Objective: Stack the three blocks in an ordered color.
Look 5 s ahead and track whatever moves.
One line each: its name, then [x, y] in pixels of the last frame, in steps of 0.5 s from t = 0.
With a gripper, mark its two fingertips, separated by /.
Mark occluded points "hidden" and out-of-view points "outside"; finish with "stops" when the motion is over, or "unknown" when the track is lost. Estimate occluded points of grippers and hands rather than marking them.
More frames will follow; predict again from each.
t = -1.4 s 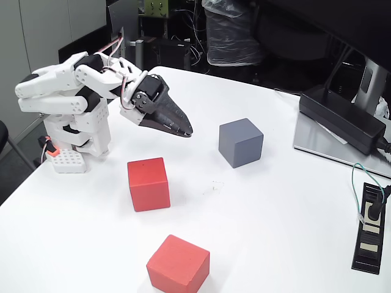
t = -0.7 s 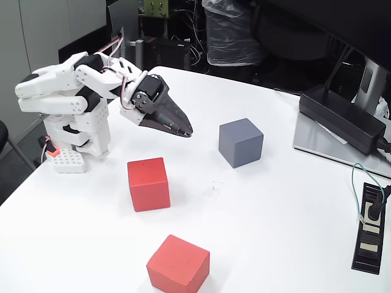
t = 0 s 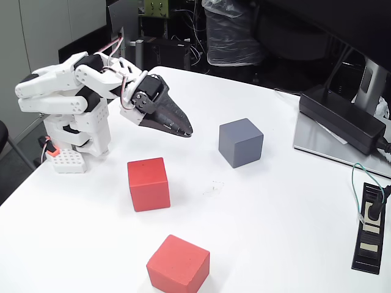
red cube: [178, 266] [178, 266] [178, 266] [178, 266] [178, 266] [178, 266] [178, 266] [179, 266] [182, 269] [185, 272] [187, 274]
robot gripper: [189, 136]/[192, 132] [189, 136]/[192, 132] [189, 136]/[192, 132] [191, 132]/[193, 127] [198, 132]/[213, 123] [197, 170]/[232, 159] [189, 200]/[231, 201] [170, 221]/[215, 232] [164, 245]/[209, 261] [164, 258]/[210, 276] [167, 261]/[213, 278]

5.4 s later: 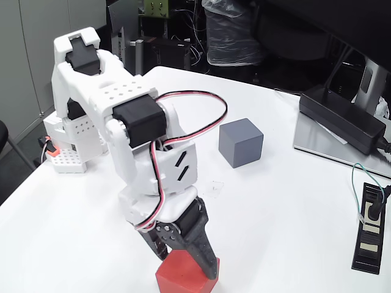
red cube: [188, 274] [186, 274] [184, 274] [170, 278] [182, 241] [192, 157] [172, 137] [154, 146] [151, 151] [151, 156] [151, 155]
robot gripper: [167, 261]/[213, 278] [166, 262]/[221, 280] [164, 263]/[216, 279] [149, 266]/[197, 284] [154, 225]/[213, 235] [162, 148]/[220, 138] [146, 132]/[195, 119] [131, 141]/[177, 130] [126, 144]/[174, 134] [122, 146]/[175, 135] [139, 127]/[189, 105]

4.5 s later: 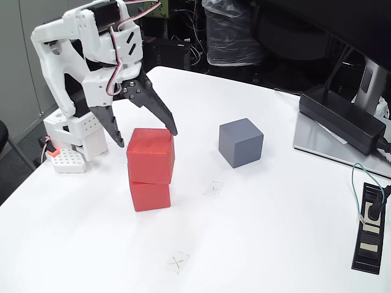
gray cube: [241, 142] [241, 142] [241, 142] [241, 142] [241, 142] [241, 142] [241, 142] [243, 142] [244, 142] [247, 137] [247, 96]
robot gripper: [122, 146]/[175, 135] [139, 127]/[189, 105] [157, 107]/[202, 76] [176, 95]/[220, 60] [201, 118]/[251, 96] [211, 136]/[258, 118] [223, 138]/[265, 118] [224, 142]/[266, 125] [224, 144]/[262, 128] [229, 138]/[263, 122] [224, 101]/[261, 76]

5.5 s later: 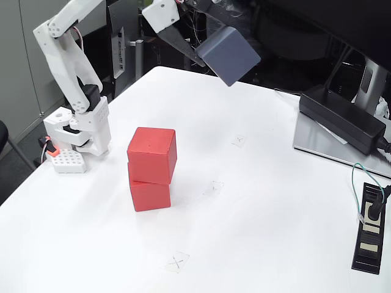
gray cube: [228, 56] [194, 56] [158, 61] [151, 62] [163, 84] [161, 99] [151, 94] [145, 92] [151, 110] [155, 122] [155, 122]
robot gripper: [203, 65]/[239, 29] [171, 69]/[201, 29] [133, 76]/[162, 35] [127, 77]/[150, 40] [139, 100]/[159, 62] [139, 114]/[160, 76] [128, 108]/[151, 71] [122, 104]/[145, 69] [126, 123]/[151, 86] [129, 134]/[155, 96] [129, 134]/[157, 97]

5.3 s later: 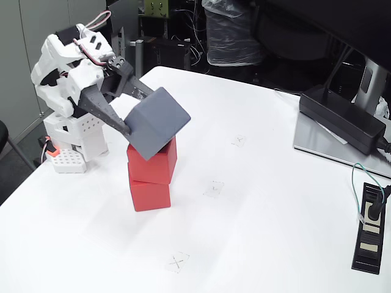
robot gripper: [129, 133]/[159, 97] [132, 130]/[165, 98] [139, 117]/[168, 91] [151, 91]/[169, 73] [163, 65]/[170, 54] [182, 57]/[183, 52] [201, 90]/[203, 84] [206, 106]/[207, 102] [203, 111]/[204, 107] [199, 118]/[201, 113] [199, 119]/[200, 115]

